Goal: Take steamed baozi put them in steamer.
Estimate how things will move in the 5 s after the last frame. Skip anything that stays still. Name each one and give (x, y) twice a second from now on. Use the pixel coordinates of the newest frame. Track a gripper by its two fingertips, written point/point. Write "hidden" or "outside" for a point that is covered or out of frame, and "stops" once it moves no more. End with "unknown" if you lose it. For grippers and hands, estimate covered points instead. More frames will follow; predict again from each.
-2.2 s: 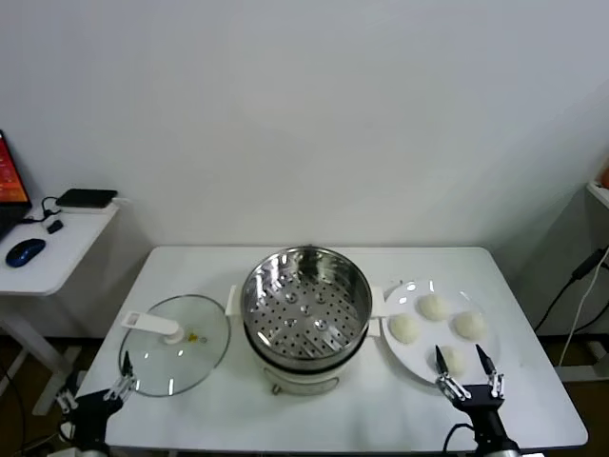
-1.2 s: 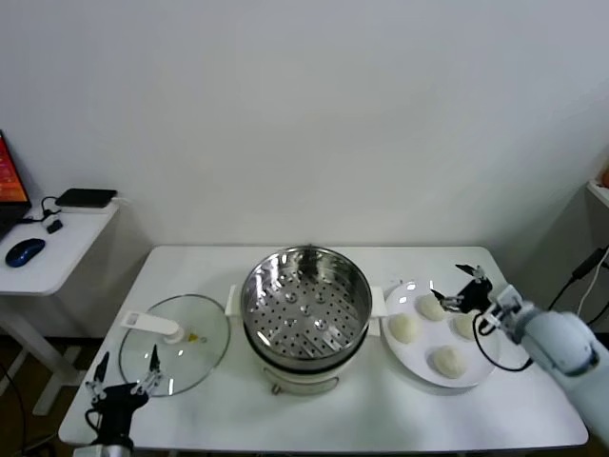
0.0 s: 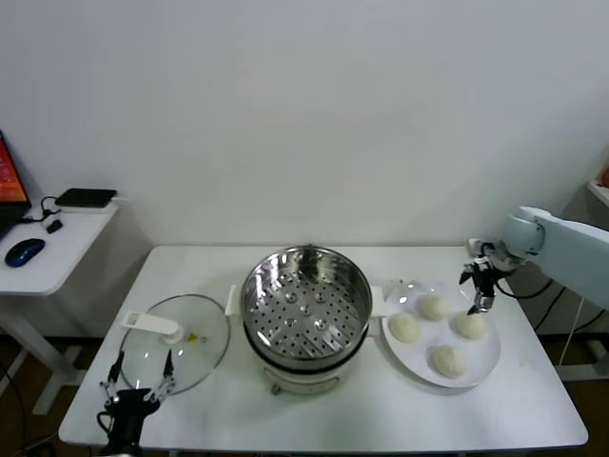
white baozi: (433, 307) (433, 307) (433, 307) (433, 305) (434, 296) (402, 263) (353, 241) (326, 259) (304, 276) stops
robot's right gripper: (462, 284)/(469, 314) (443, 288)/(449, 317) (437, 290)/(443, 319) (435, 292)/(440, 314) (436, 278)/(443, 300) (396, 225)/(410, 250) (328, 229)/(354, 247) (291, 256)/(320, 263) (289, 268)/(318, 272) (290, 271)/(318, 275) (287, 264)/(322, 270)

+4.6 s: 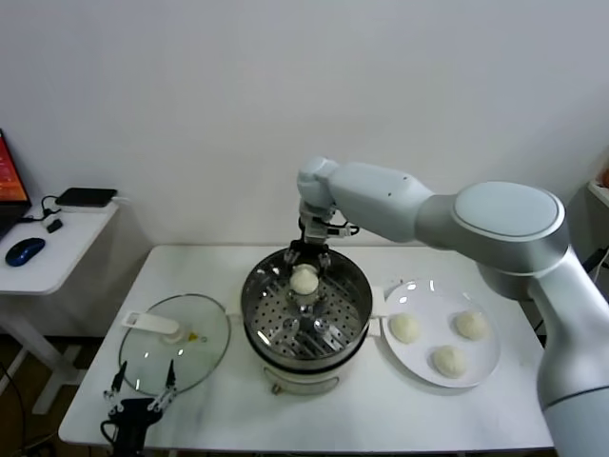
white baozi: (404, 328) (404, 328) (404, 328) (404, 328) (404, 328) (404, 328) (404, 328) (403, 325) (394, 303) (379, 271) (322, 281)
robot's right gripper: (291, 270)/(319, 274) (288, 261)/(323, 268) (316, 251)/(353, 265) (393, 250)/(413, 281) (415, 287)/(426, 320) (411, 302)/(420, 334) (407, 307)/(414, 339) (407, 309)/(413, 335) (412, 278)/(421, 305) (372, 252)/(380, 282) (296, 254)/(301, 283)

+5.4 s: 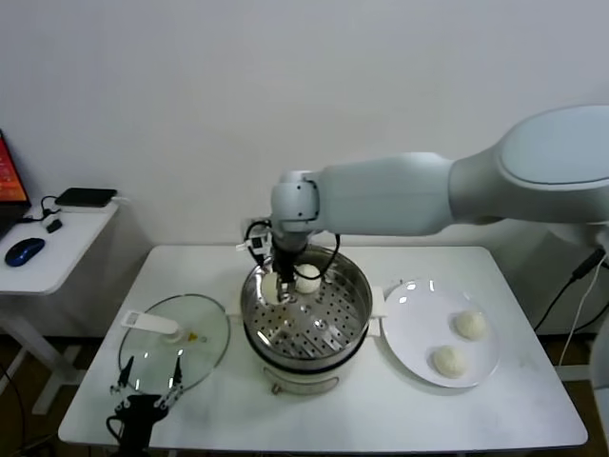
white baozi: (276, 288) (274, 302) stops
white baozi: (449, 361) (449, 361) (449, 361) (449, 361) (449, 361) (449, 361) (449, 360) (448, 359) (447, 358) (423, 310) (390, 278)
robot's right gripper: (277, 272)/(282, 300) (277, 283)/(283, 311) (274, 276)/(280, 310) (325, 253)/(334, 288) (419, 274)/(435, 309) (460, 314)/(475, 351) (458, 333)/(471, 369) (449, 338)/(461, 374) (447, 342)/(456, 370) (440, 304)/(451, 327) (376, 259)/(397, 278)

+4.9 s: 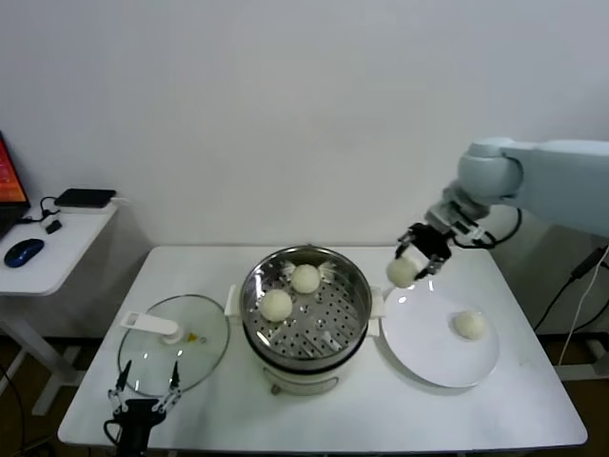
white baozi: (403, 272) (334, 303) (312, 319) (302, 331) (298, 336) stops
white baozi: (470, 325) (470, 325) (470, 325) (470, 325) (470, 325) (470, 325) (470, 325) (470, 324) (469, 323) (465, 316) (456, 287)
robot's right gripper: (395, 258)/(414, 278) (318, 286)/(343, 299) (295, 319)/(321, 327) (280, 322)/(317, 332) (341, 275)/(379, 292) (432, 261)/(456, 293) (475, 284)/(491, 317) (472, 298)/(485, 331) (468, 304)/(479, 334) (470, 308)/(478, 329) (456, 275)/(464, 297)

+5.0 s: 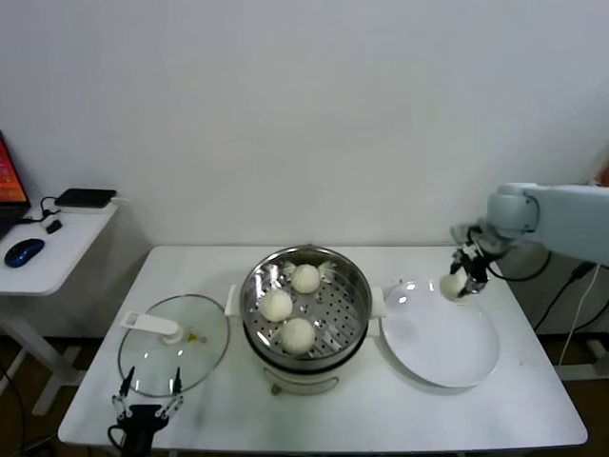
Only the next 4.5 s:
white baozi: (456, 287) (402, 286) (348, 286) (337, 302) stops
robot's right gripper: (456, 275)/(464, 297) (389, 245)/(394, 270) (351, 267)/(355, 292) (340, 285)/(344, 309) (335, 275)/(339, 310) (335, 229)/(328, 266) (369, 204)/(346, 237) (389, 204)/(356, 231) (417, 320)/(382, 336) (442, 340)/(403, 348)

